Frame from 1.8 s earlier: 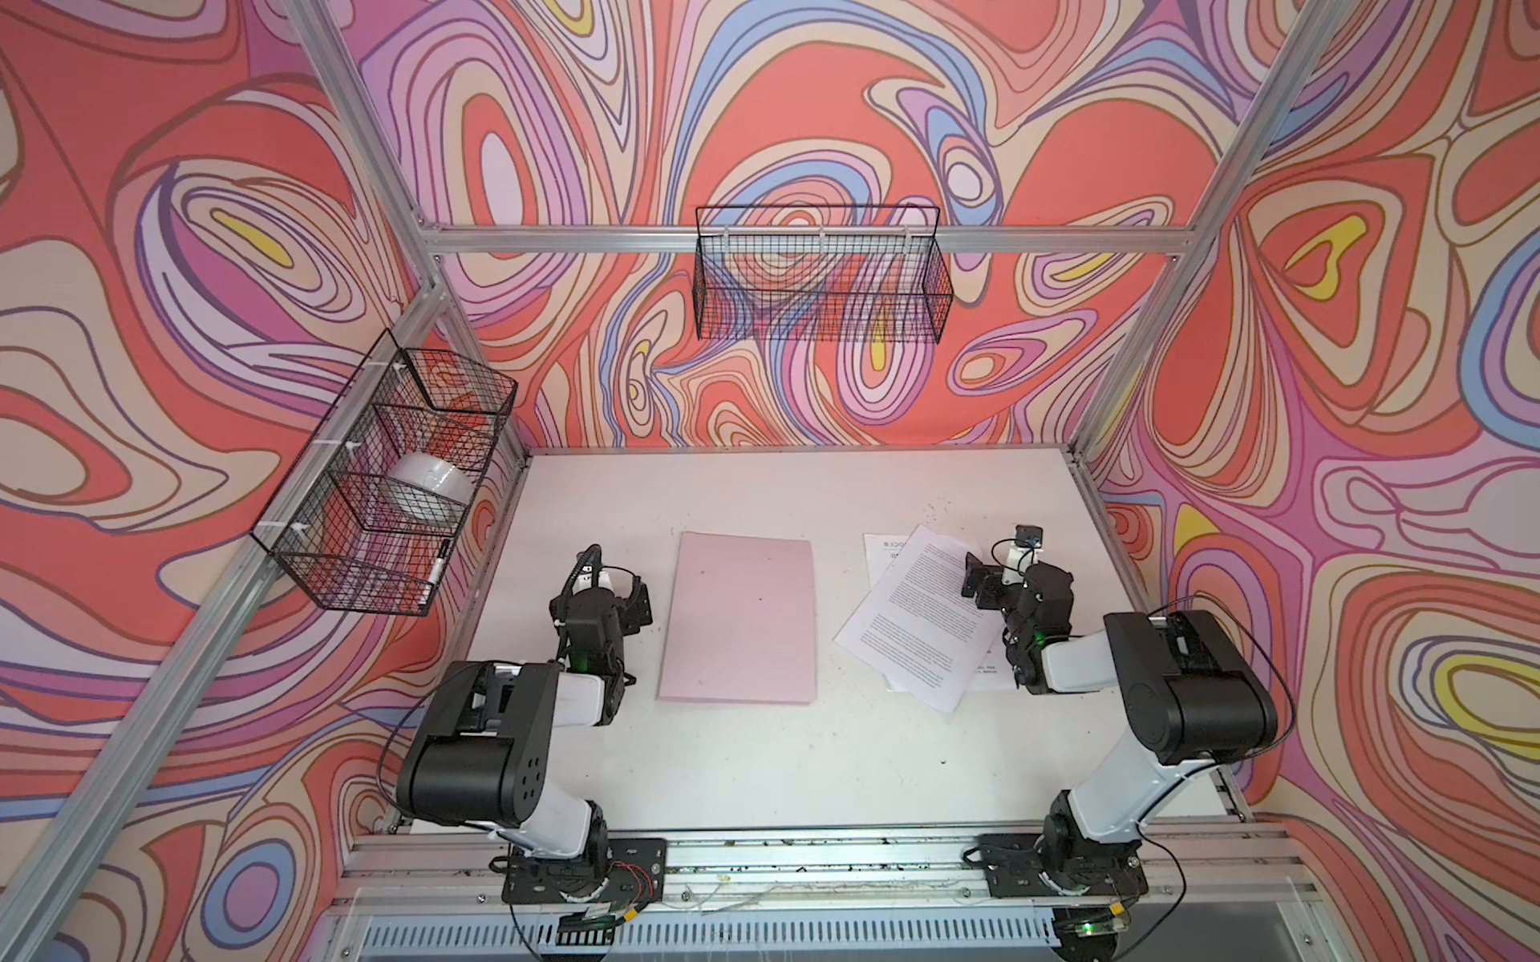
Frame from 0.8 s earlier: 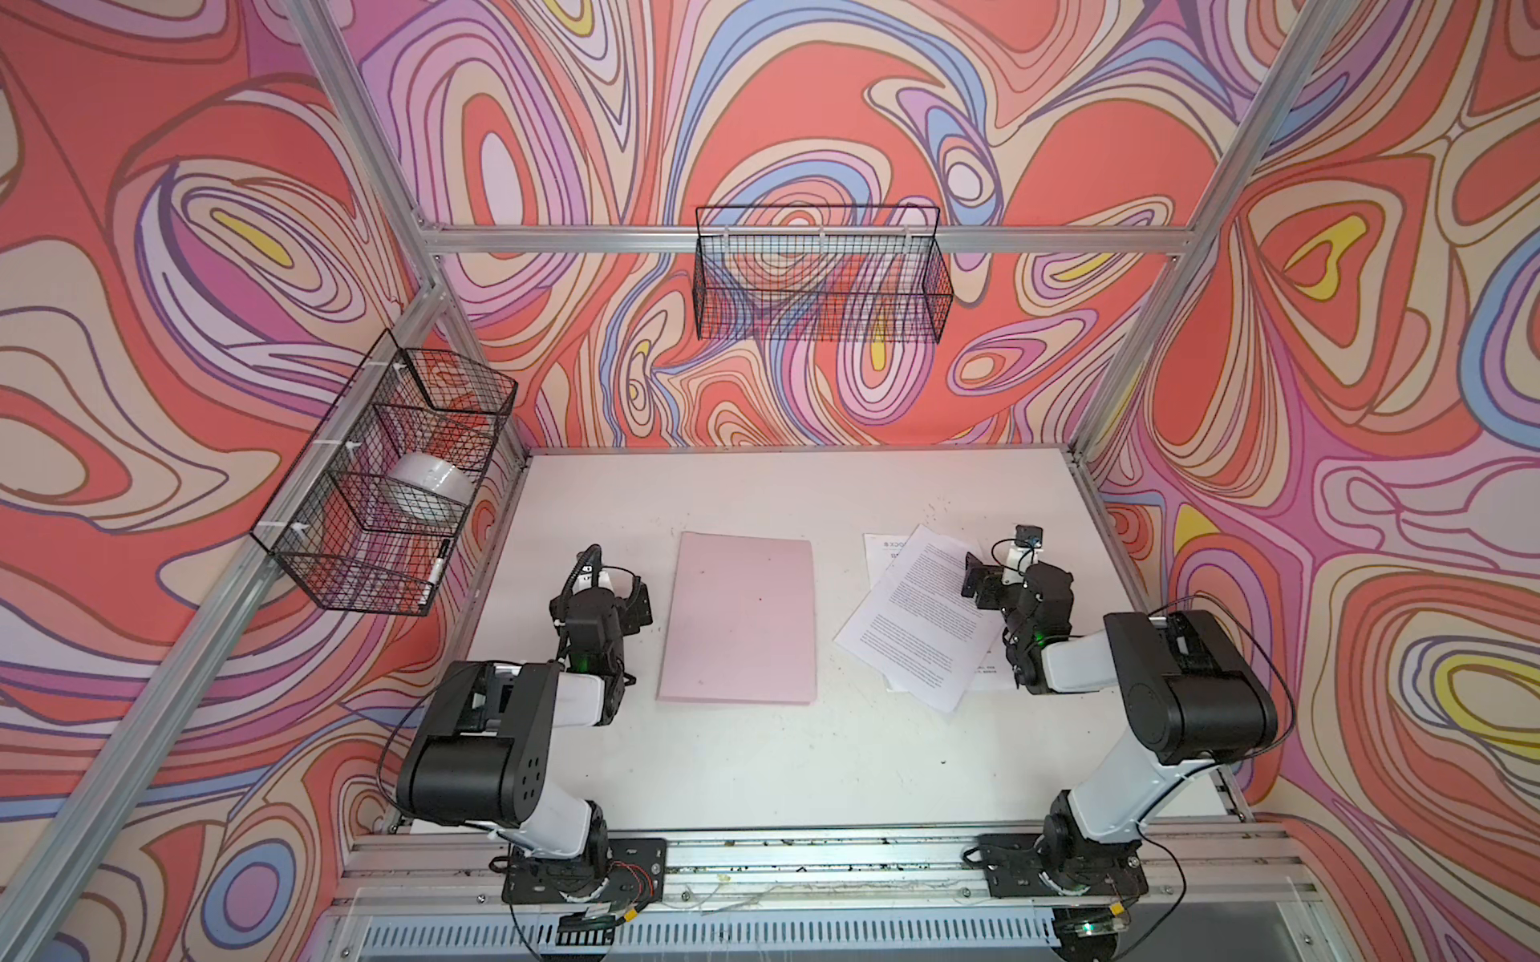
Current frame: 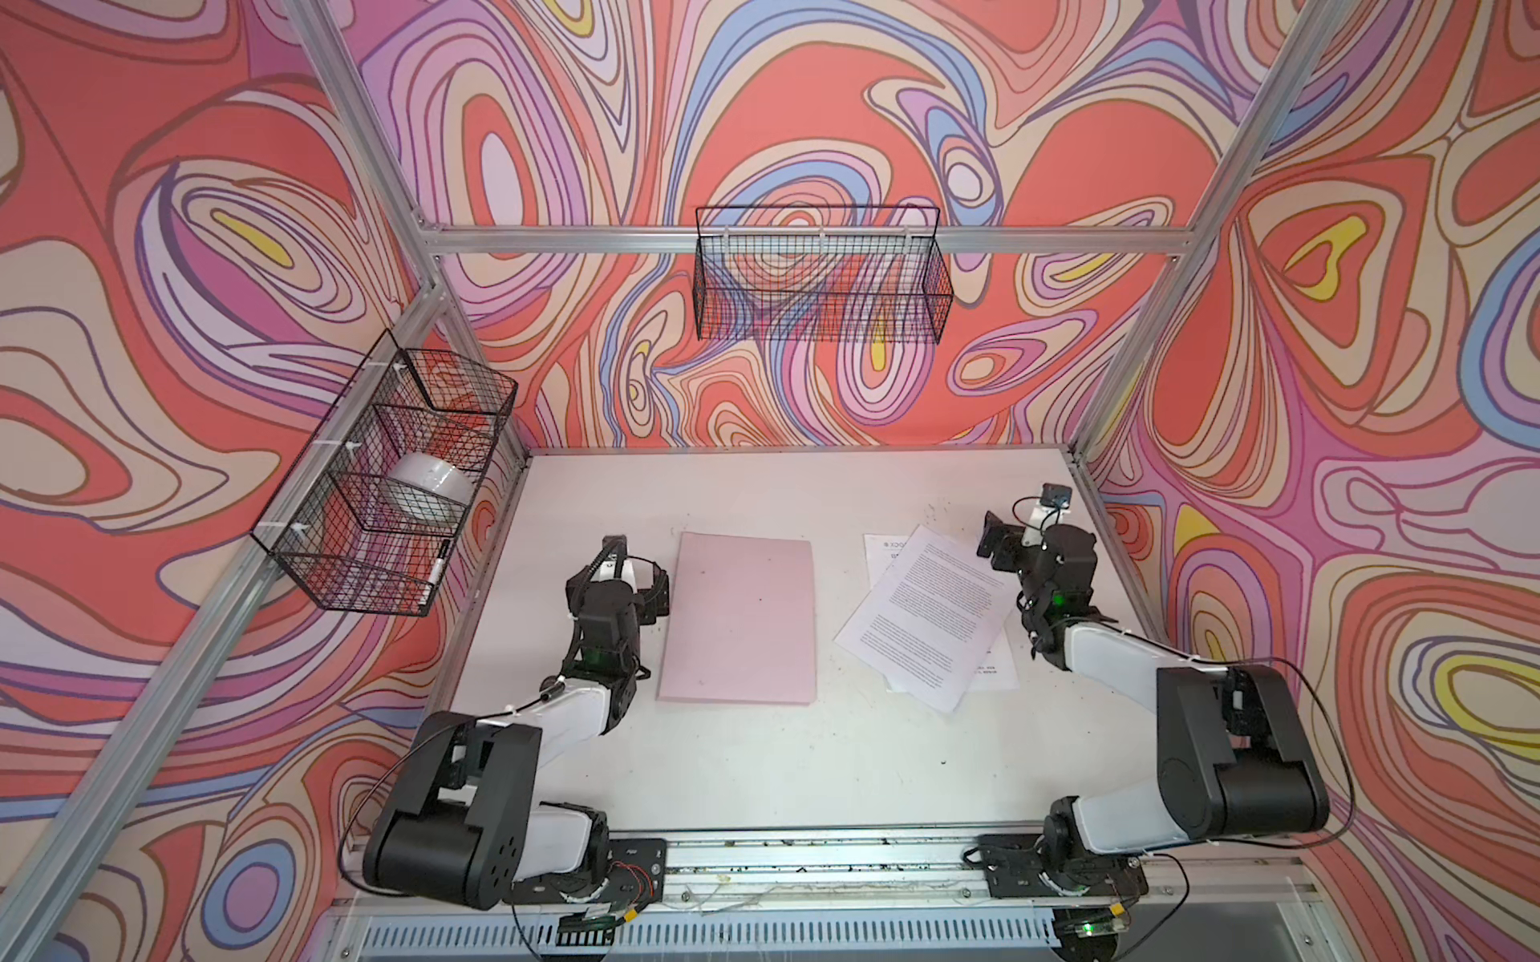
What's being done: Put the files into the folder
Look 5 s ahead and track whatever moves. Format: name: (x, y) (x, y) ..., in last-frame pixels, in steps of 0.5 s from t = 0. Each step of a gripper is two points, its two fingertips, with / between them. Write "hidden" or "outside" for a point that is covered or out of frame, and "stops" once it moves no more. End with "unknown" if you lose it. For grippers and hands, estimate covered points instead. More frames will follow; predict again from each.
robot's left gripper: (590, 568)/(651, 566) (623, 577)/(678, 554) (659, 692)/(686, 659) (690, 711)/(717, 682) (696, 701)/(712, 681) (698, 702)/(712, 682) (701, 698)/(711, 683) (701, 693)/(710, 679) (703, 681)/(708, 673) (700, 660)/(700, 659) (705, 659)/(706, 659)
robot's right gripper: (987, 516)/(1044, 524) (924, 521)/(972, 537) (879, 570)/(914, 589) (867, 574)/(901, 594) (867, 572)/(900, 591) (866, 573)/(898, 592) (865, 573)/(897, 592) (864, 572)/(896, 591) (862, 585)/(893, 602) (849, 608)/(875, 620) (817, 637)/(836, 647)

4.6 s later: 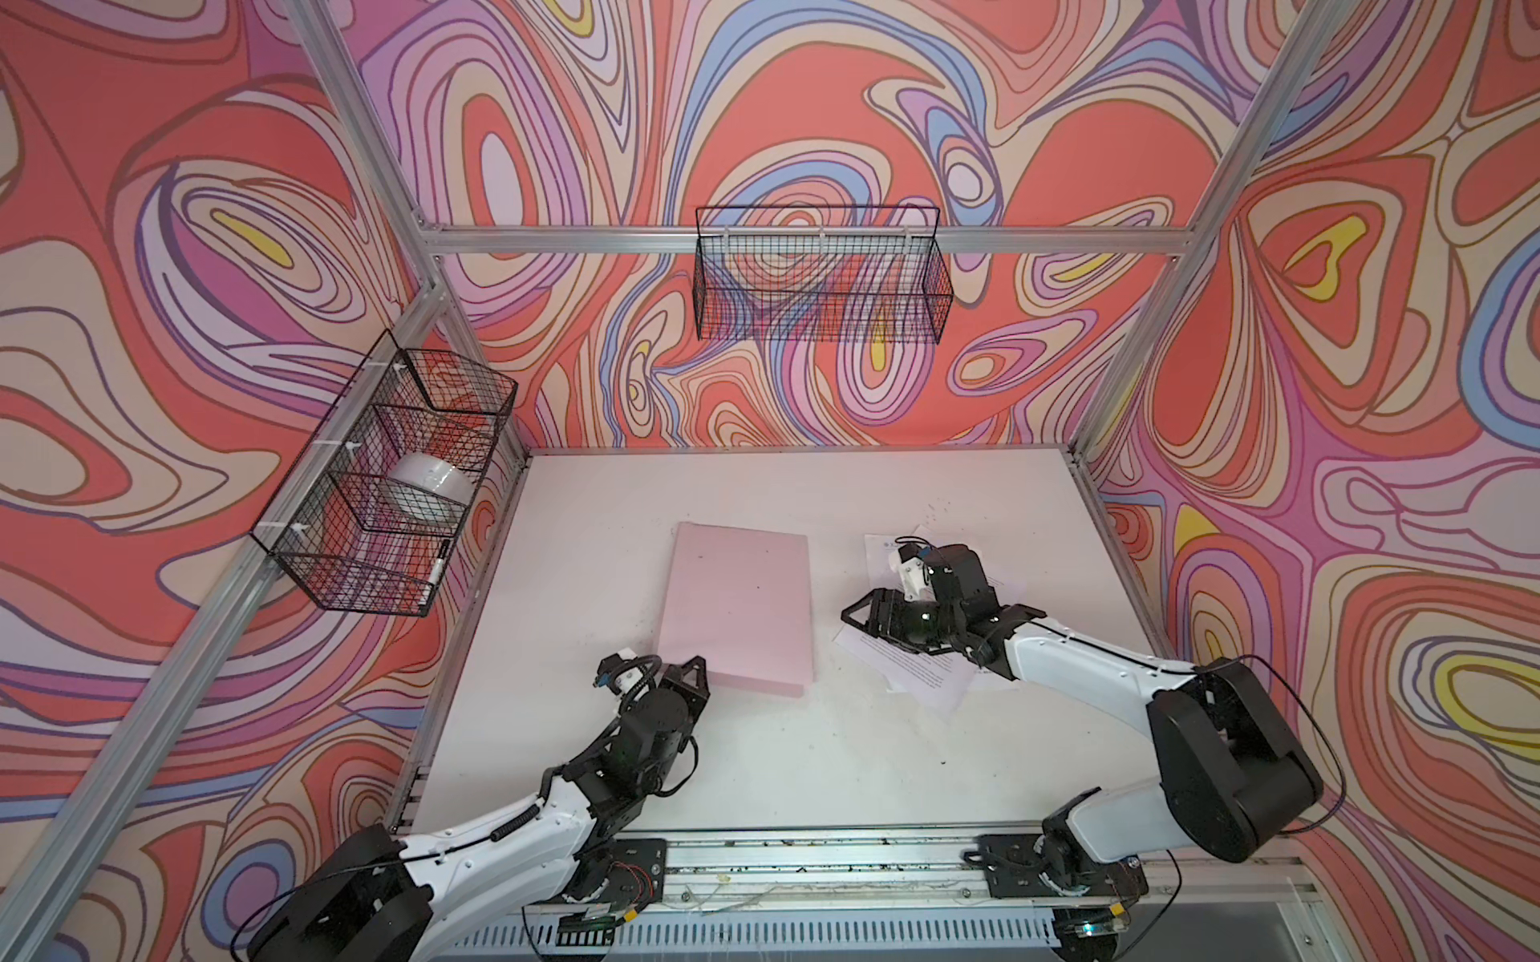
pink folder: (734, 608) (739, 608) (743, 610) (742, 607) (741, 600) (751, 599) (760, 599) (766, 600) (772, 604) (765, 607) (748, 614)
robot's left gripper: (700, 660)/(700, 659) (706, 659)/(706, 659) (708, 660)/(708, 660) (706, 670)/(707, 667) (672, 691)/(717, 660) (717, 664)/(778, 678) (752, 644)/(784, 654) (761, 640)/(762, 641) (730, 624)/(730, 624) (690, 635)/(691, 635) (620, 683)/(658, 657)
robot's right gripper: (842, 615)/(866, 626) (814, 639)/(832, 649) (802, 632)/(813, 643) (804, 629)/(804, 629) (798, 611)/(798, 611) (796, 591)/(796, 591) (795, 591)/(795, 591) (791, 589)/(791, 589) (783, 539)/(801, 553) (804, 578)/(831, 586) (799, 616)/(827, 617)

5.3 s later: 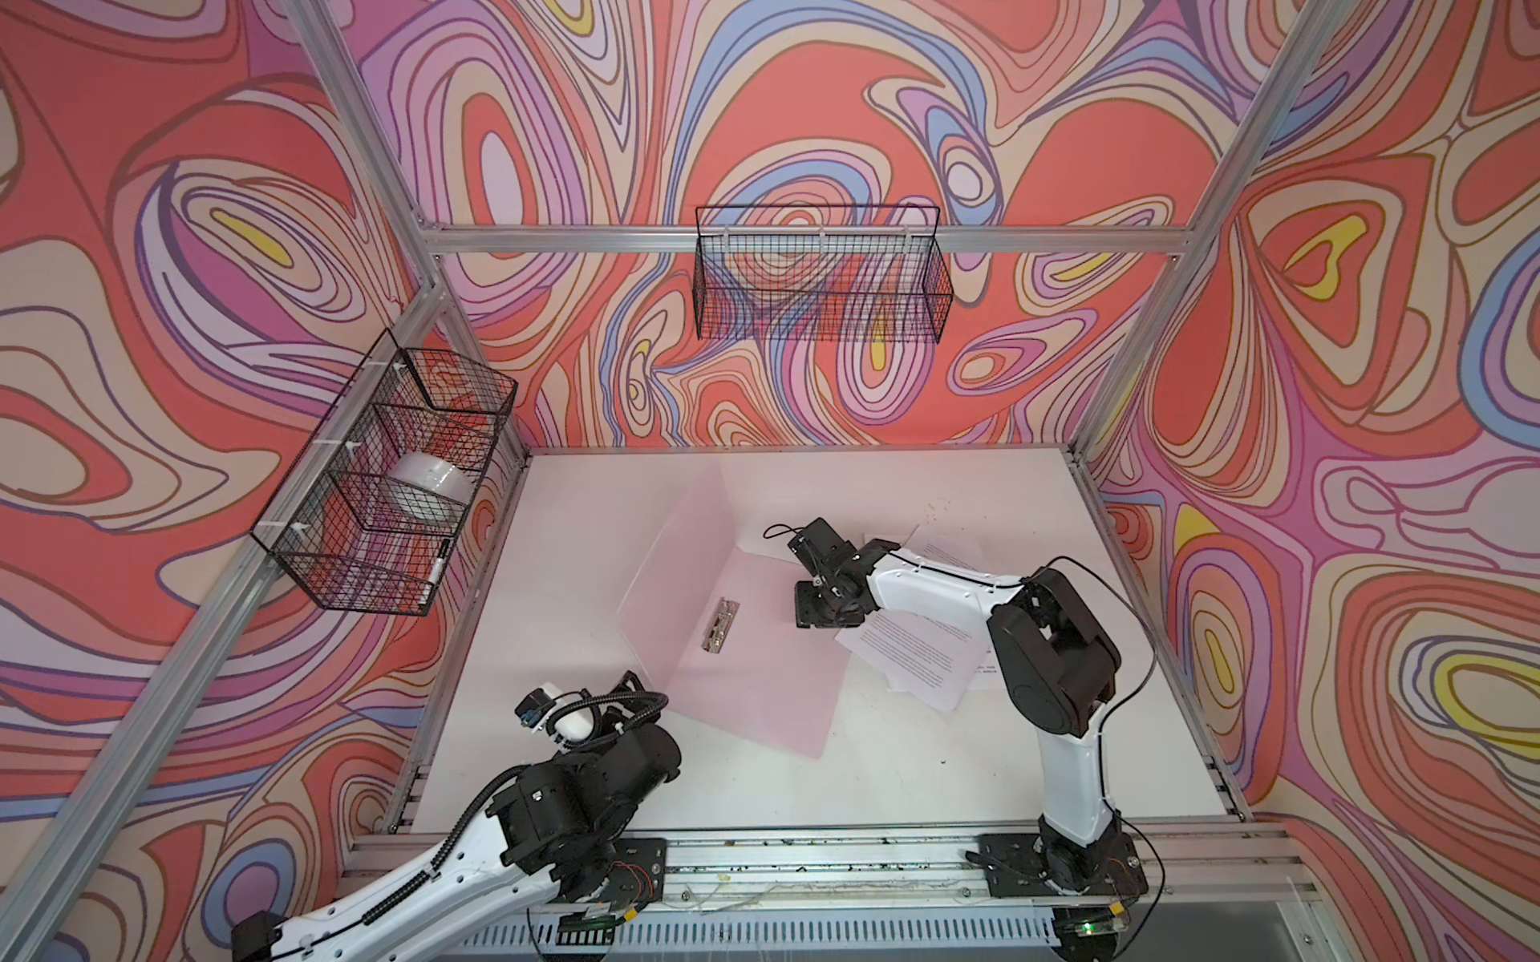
robot's left gripper: (589, 720)/(629, 676) (586, 721)/(633, 676) (605, 709)/(656, 672) (584, 704)/(633, 667) (525, 669)/(580, 633) (589, 604)/(649, 576) (573, 598)/(628, 559) (617, 588)/(663, 549) (636, 577)/(643, 571) (631, 571)/(632, 571) (663, 561)/(663, 560)
robot's right gripper: (799, 616)/(827, 616) (765, 580)/(793, 579) (711, 539)/(738, 538) (655, 576)/(683, 572) (658, 593)/(685, 589) (670, 592)/(696, 587) (663, 603)/(687, 600) (666, 603)/(689, 600) (670, 602)/(691, 599) (726, 593)/(747, 592) (765, 611)/(786, 609)

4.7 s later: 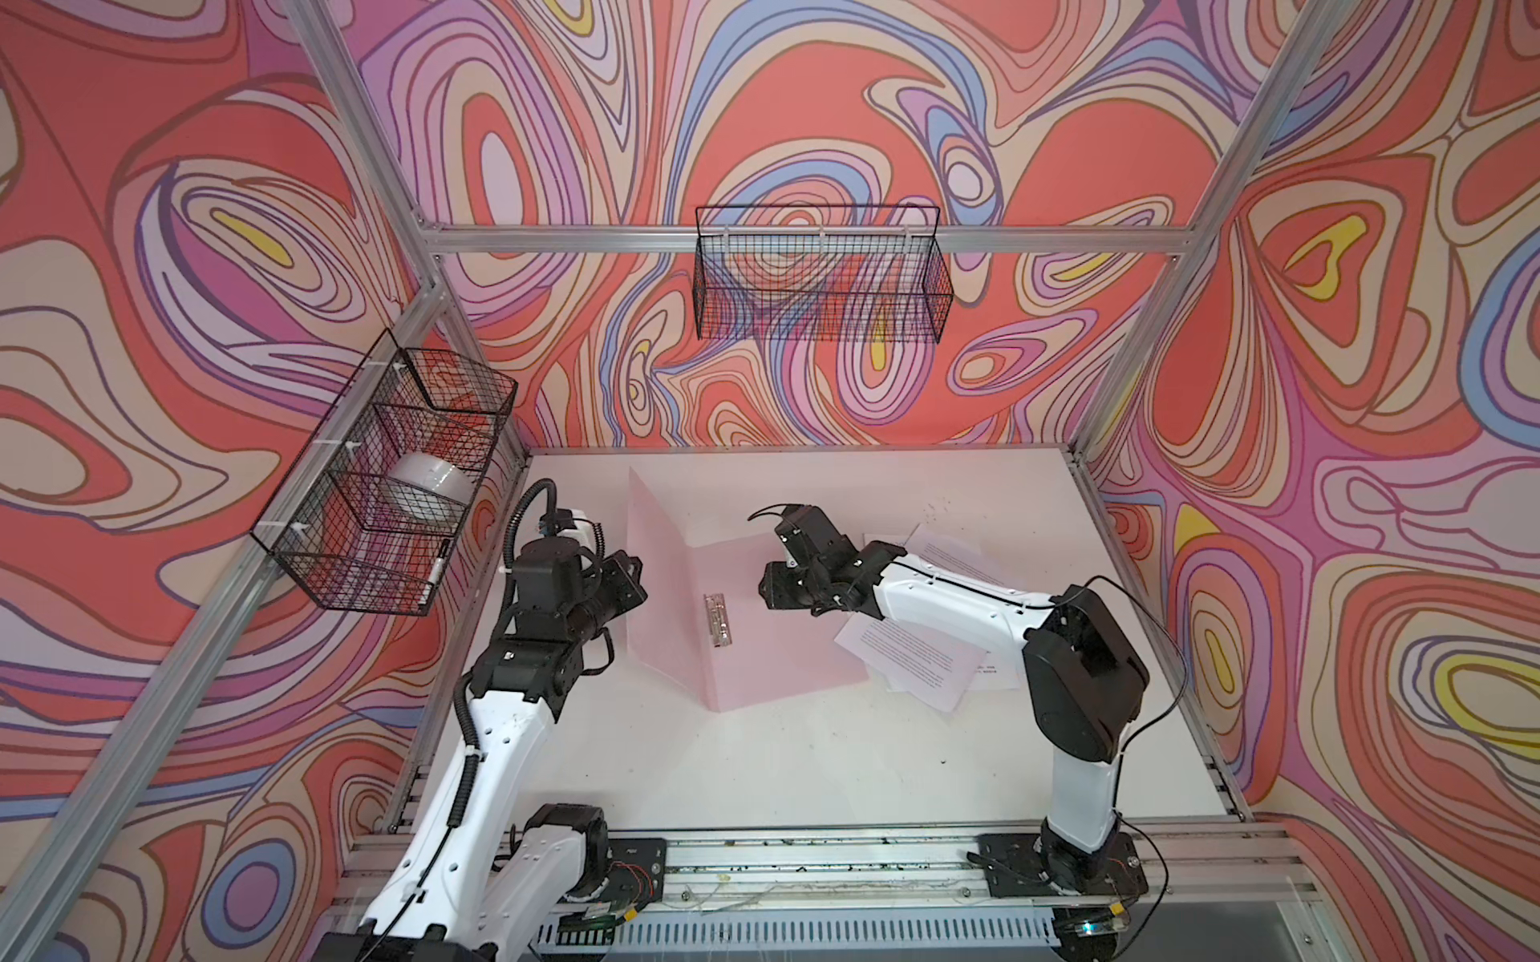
pink folder: (731, 606) (770, 618) (775, 623) (755, 621) (744, 623) (735, 626) stops
sheet with dense printed text: (926, 618) (946, 623) stops
robot's left gripper: (637, 563)/(638, 563) (665, 564)/(666, 564) (653, 583)/(654, 582) (627, 597)/(627, 596) (600, 611)/(621, 598) (559, 639)/(589, 619) (576, 662)/(602, 646) (595, 630)/(617, 615) (602, 590)/(624, 575) (664, 563)/(687, 551) (817, 549)/(839, 544)
robot's right gripper: (759, 590)/(780, 589) (765, 626)/(786, 624) (738, 607)/(771, 603) (743, 609)/(780, 599) (746, 626)/(781, 616) (753, 632)/(787, 624) (752, 636)/(785, 629) (732, 640)/(763, 637) (735, 638)/(766, 635) (747, 621)/(779, 617) (876, 548)/(910, 555)

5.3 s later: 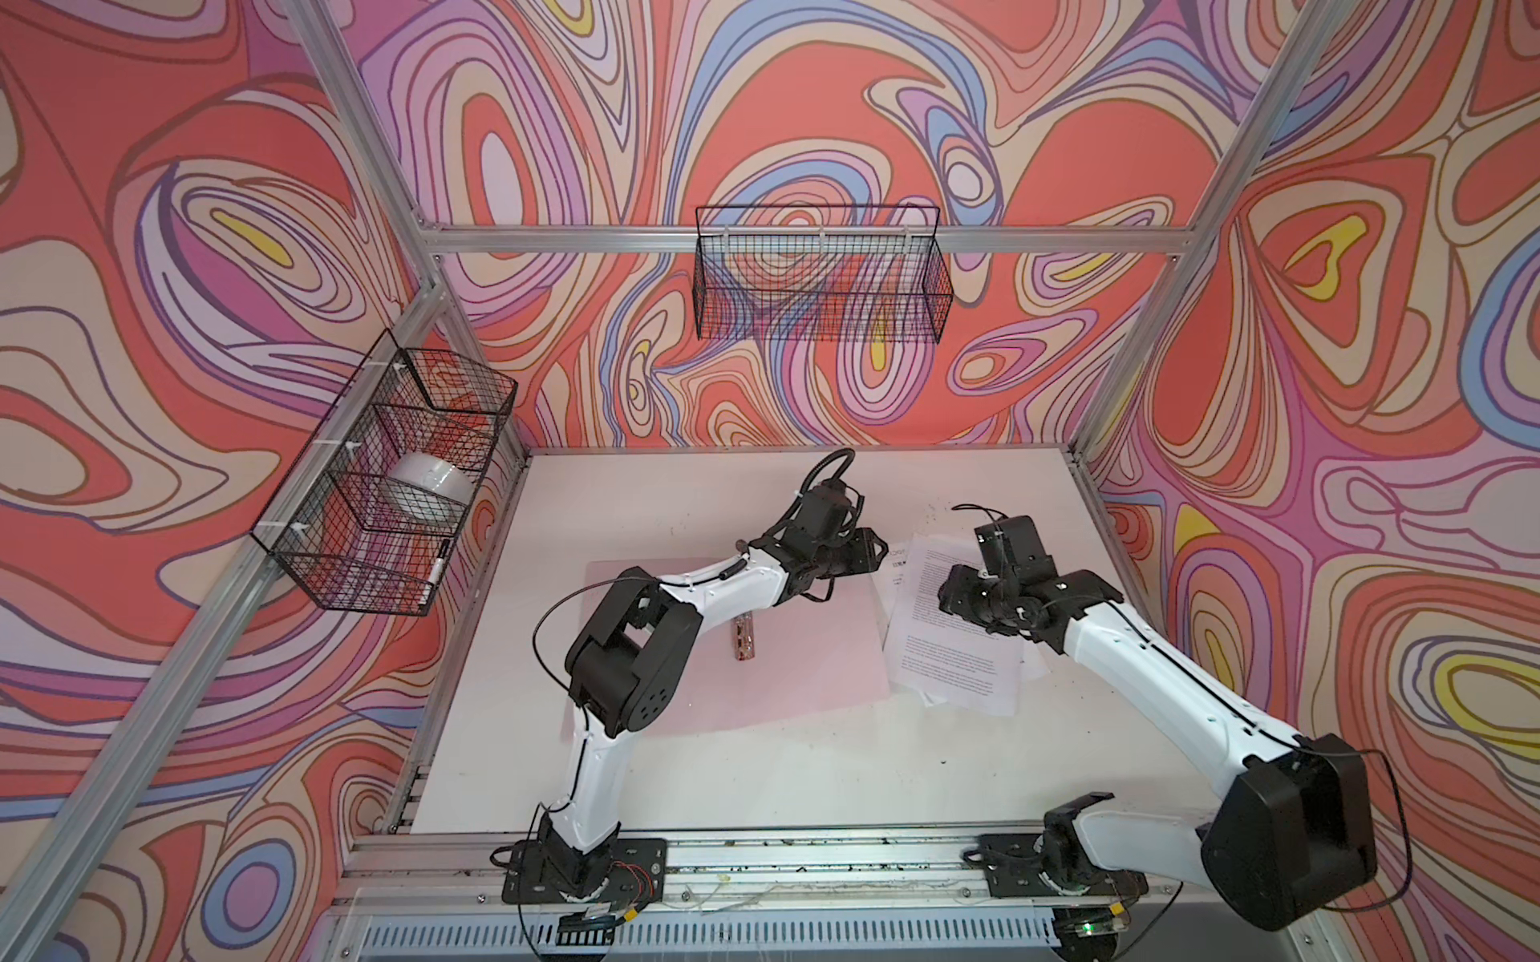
sheet with dense printed text: (958, 623) (958, 623) (958, 623) (958, 623) (955, 621) (950, 618) (946, 616) (947, 613) (953, 585) (967, 521) (893, 493)
robot's left gripper: (866, 552)/(887, 549) (885, 556)/(904, 552) (883, 566)/(901, 562) (881, 573)/(899, 569) (880, 575)/(896, 571) (877, 578)/(893, 573) (877, 577)/(892, 571) (877, 577)/(891, 571) (867, 531)/(880, 524) (828, 533)/(843, 526) (732, 534)/(745, 522)
robot's right gripper: (939, 591)/(972, 604) (1016, 656)/(1039, 678) (1016, 648)/(1030, 662) (1015, 642)/(1029, 655) (1006, 645)/(1018, 659) (999, 641)/(1009, 653) (988, 640)/(995, 650) (990, 644)/(990, 644) (996, 598)/(996, 598) (1014, 482)/(1014, 482) (903, 443)/(903, 443)

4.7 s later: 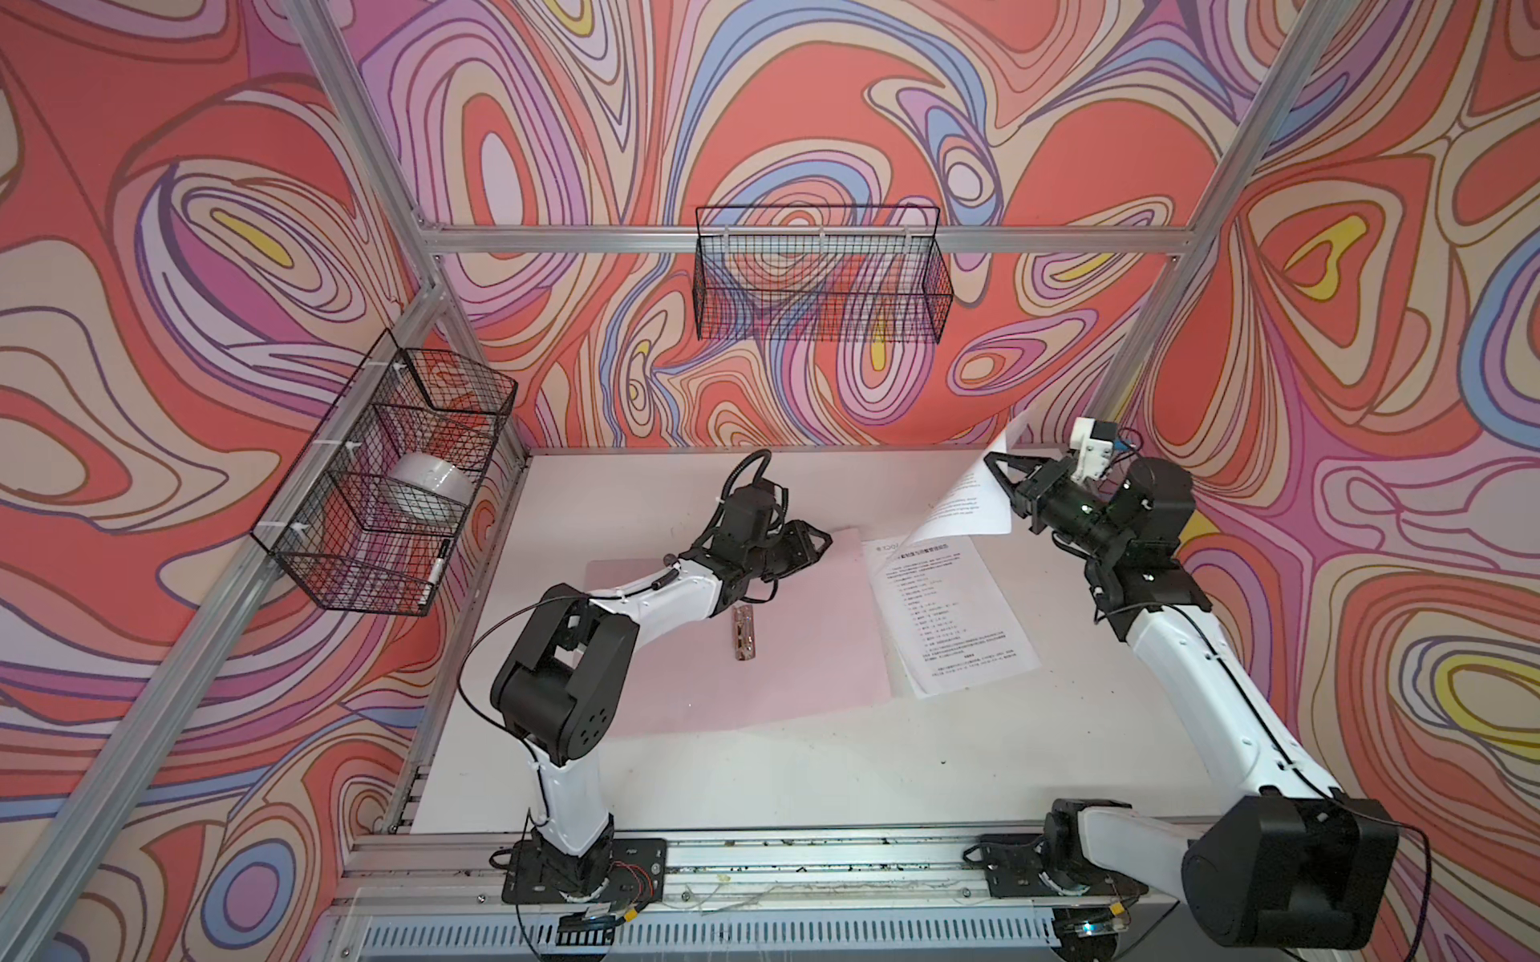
sheet with dense printed text: (972, 495) (863, 515) (789, 571) (729, 616) (729, 616) (723, 618) (710, 630) stops
robot's left gripper: (816, 546)/(830, 539) (691, 538)/(707, 525) (623, 598)/(646, 582) (636, 632)/(657, 618) stops
robot's right gripper: (988, 456)/(988, 456) (844, 452)/(844, 452) (781, 552)/(781, 552) (774, 597)/(774, 597) (785, 591)/(785, 591) (764, 604)/(764, 604) (760, 622)/(760, 622) (750, 622)/(770, 627) (754, 560)/(774, 564) (752, 585)/(769, 589) (753, 600)/(768, 604)

